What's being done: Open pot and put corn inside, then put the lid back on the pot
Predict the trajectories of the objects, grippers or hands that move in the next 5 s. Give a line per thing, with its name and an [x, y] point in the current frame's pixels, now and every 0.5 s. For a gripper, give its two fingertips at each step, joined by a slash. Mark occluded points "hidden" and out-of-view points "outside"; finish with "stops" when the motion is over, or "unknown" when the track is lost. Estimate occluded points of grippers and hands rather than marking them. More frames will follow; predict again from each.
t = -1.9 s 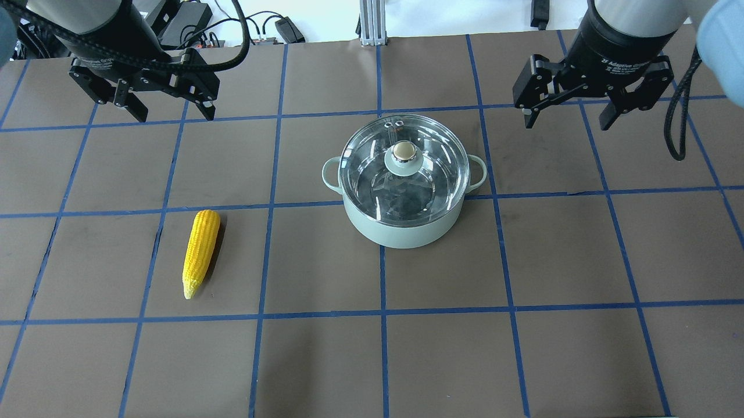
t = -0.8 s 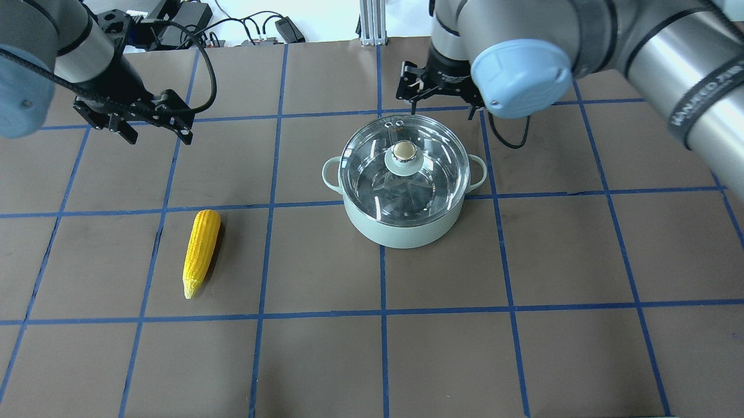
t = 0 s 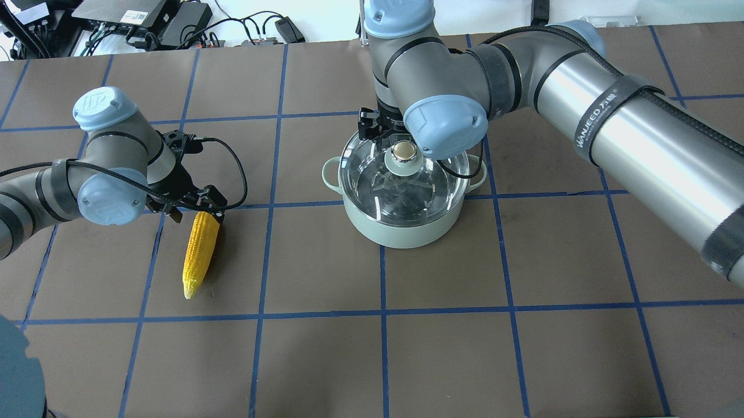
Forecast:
yellow corn cob: [200, 252] [200, 252] [198, 252] [176, 253] [162, 208] [201, 152] [298, 163] [362, 165] [385, 165] [394, 168] [403, 170]
glass pot lid with knob: [405, 168] [405, 168] [405, 168] [408, 161] [427, 164] [501, 143] [547, 141] [571, 140] stops
robot's left gripper: [182, 217]/[220, 218] [186, 229]/[224, 229] [188, 232]/[220, 232] [174, 236]/[192, 237] [155, 179]/[171, 179] [196, 123]/[214, 123] [294, 132]/[312, 133] [362, 143]/[378, 143] [377, 142]/[393, 143] [387, 146]/[402, 146] [396, 148]/[412, 147]
robot's right gripper: [388, 150]/[433, 151] [390, 155]/[432, 156] [397, 157]/[423, 157] [401, 145]/[429, 145] [410, 147]/[440, 147] [506, 120]/[539, 118] [565, 119]/[598, 116] stops

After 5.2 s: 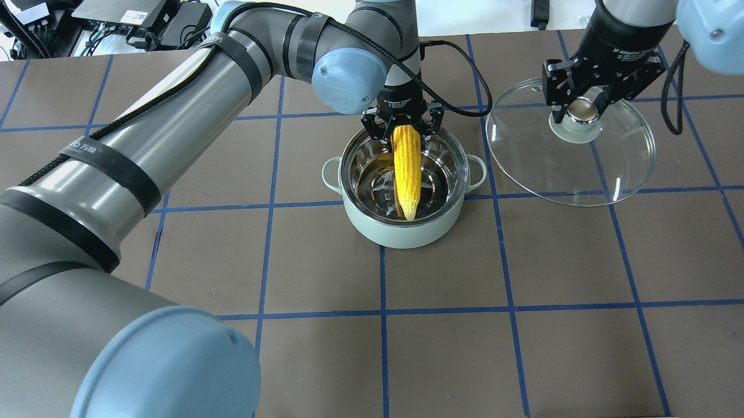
glass pot lid with knob: [571, 140] [570, 140] [561, 141] [508, 151] [454, 161] [408, 170] [397, 173] [401, 175] [401, 172] stops
robot's left gripper: [393, 148]/[420, 146] [387, 140]/[426, 137] [351, 100]/[400, 97] [219, 42]/[273, 36] [162, 26]/[219, 25] [162, 31]/[218, 30] [165, 40]/[221, 39] [156, 51]/[211, 49] [149, 93]/[206, 89] [143, 110]/[201, 105] [135, 124]/[195, 117]
robot's right gripper: [562, 119]/[596, 117] [562, 119]/[595, 117] [556, 120]/[589, 118] [483, 126]/[515, 126] [414, 138]/[443, 140] [402, 154]/[429, 157] [391, 157]/[417, 160] [396, 160]/[421, 162] [395, 157]/[420, 159] stops

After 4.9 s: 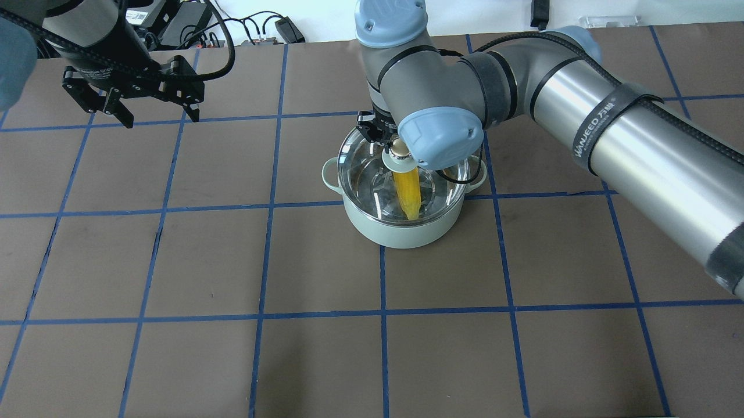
robot's right gripper: [396, 152]/[421, 154] [397, 153]/[421, 155] [397, 153]/[421, 155] [395, 155]/[420, 156] [396, 157]/[421, 158] [397, 157]/[422, 158] [388, 151]/[434, 151] [399, 139]/[456, 139] [419, 131]/[480, 127] [527, 107]/[594, 104] [534, 112]/[600, 108]

